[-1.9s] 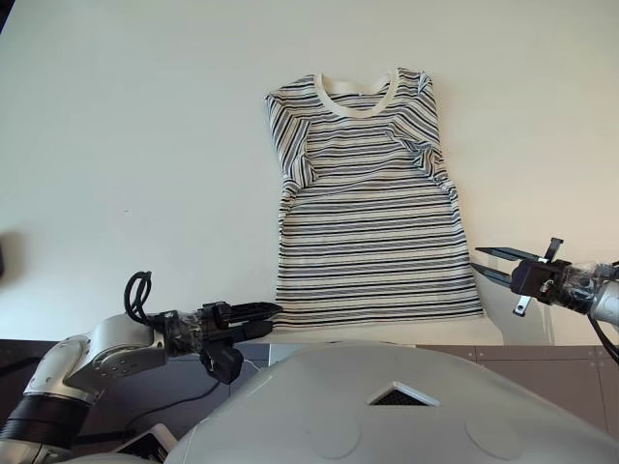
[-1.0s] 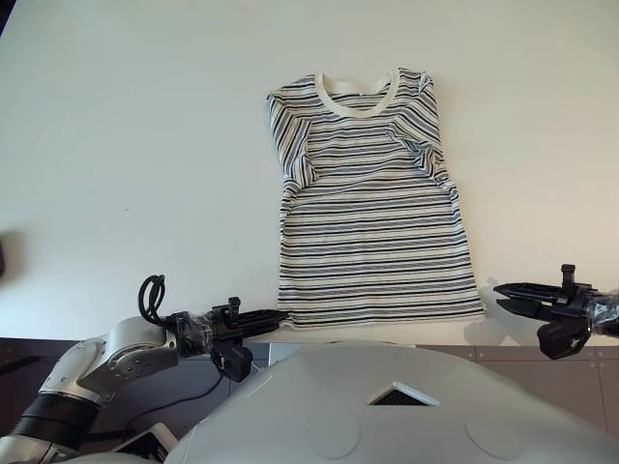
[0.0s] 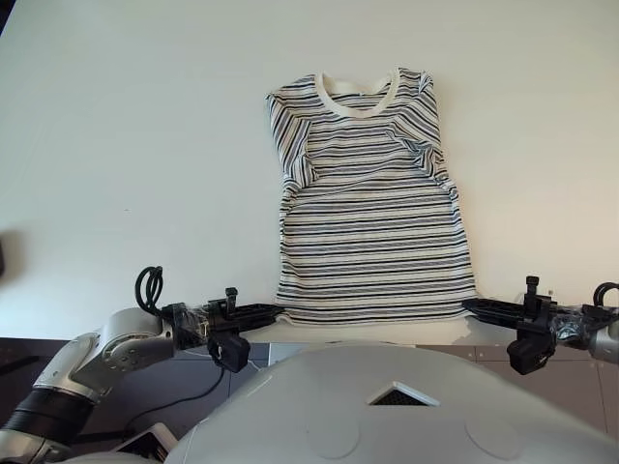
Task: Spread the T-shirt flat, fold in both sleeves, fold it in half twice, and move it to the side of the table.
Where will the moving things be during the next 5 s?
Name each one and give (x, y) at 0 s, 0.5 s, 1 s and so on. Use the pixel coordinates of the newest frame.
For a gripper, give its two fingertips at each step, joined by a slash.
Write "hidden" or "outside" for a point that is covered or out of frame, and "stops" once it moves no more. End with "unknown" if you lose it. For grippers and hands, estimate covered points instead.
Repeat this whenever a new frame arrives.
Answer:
striped T-shirt: (369, 203) (374, 213) (376, 163) (367, 139) (365, 139) (373, 144) (368, 182) (336, 174) stops
left gripper: (285, 308)/(278, 318) (270, 312)/(265, 321) (245, 148)/(243, 157) (270, 92)/(268, 98) (250, 76)/(257, 88) (354, 182)/(353, 197) (302, 160)/(305, 177) (278, 150)/(280, 169) (267, 234)/(265, 251) (286, 228)/(279, 249) (292, 239)/(282, 255)
right gripper: (461, 303)/(470, 313) (491, 295)/(499, 307) (527, 101)/(528, 113) (462, 74)/(460, 82) (468, 36)/(452, 41) (436, 111)/(434, 130) (398, 224)/(405, 241) (388, 186)/(390, 207) (473, 177)/(465, 199) (458, 176)/(452, 197) (454, 173)/(448, 195)

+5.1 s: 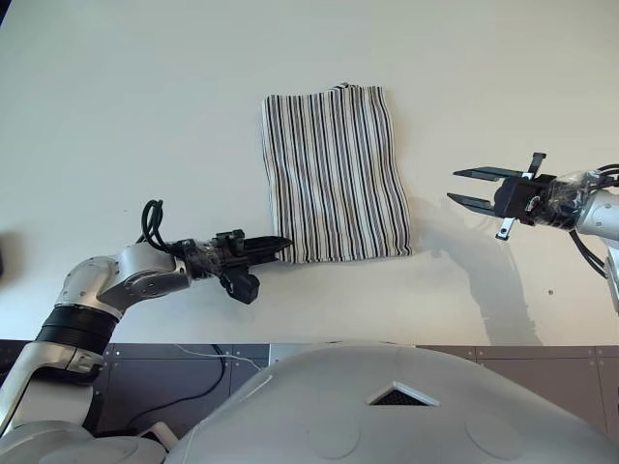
striped T-shirt: (336, 176) (336, 176) (336, 176) (340, 179) (347, 183) (354, 181) (361, 177) (367, 170) (374, 168) (389, 150) (569, 155)
left gripper: (293, 242)/(282, 256) (293, 241)/(283, 255) (293, 241)/(283, 253) (296, 243)/(285, 255) (300, 247)/(287, 258) (294, 201)/(289, 210) (290, 153)/(293, 159) (300, 143)/(304, 150) (299, 121)/(306, 129) (256, 52)/(274, 59) (223, 15)/(245, 18)
right gripper: (453, 173)/(447, 194) (420, 195)/(420, 211) (387, 217)/(394, 228) (382, 228)/(391, 237) (395, 233)/(405, 241) (400, 183)/(404, 190) (404, 127)/(401, 134) (398, 114)/(394, 126) (365, 155)/(364, 168) (386, 139)/(383, 150) outside

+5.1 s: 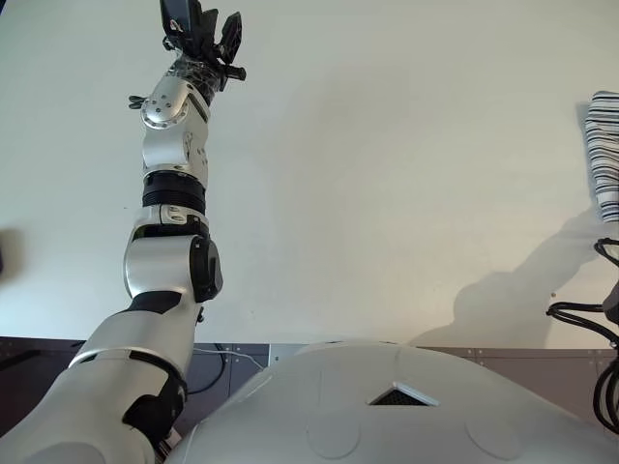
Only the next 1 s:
left gripper: (217, 10)/(239, 12) (236, 53)/(258, 54) (251, 101)/(274, 99)

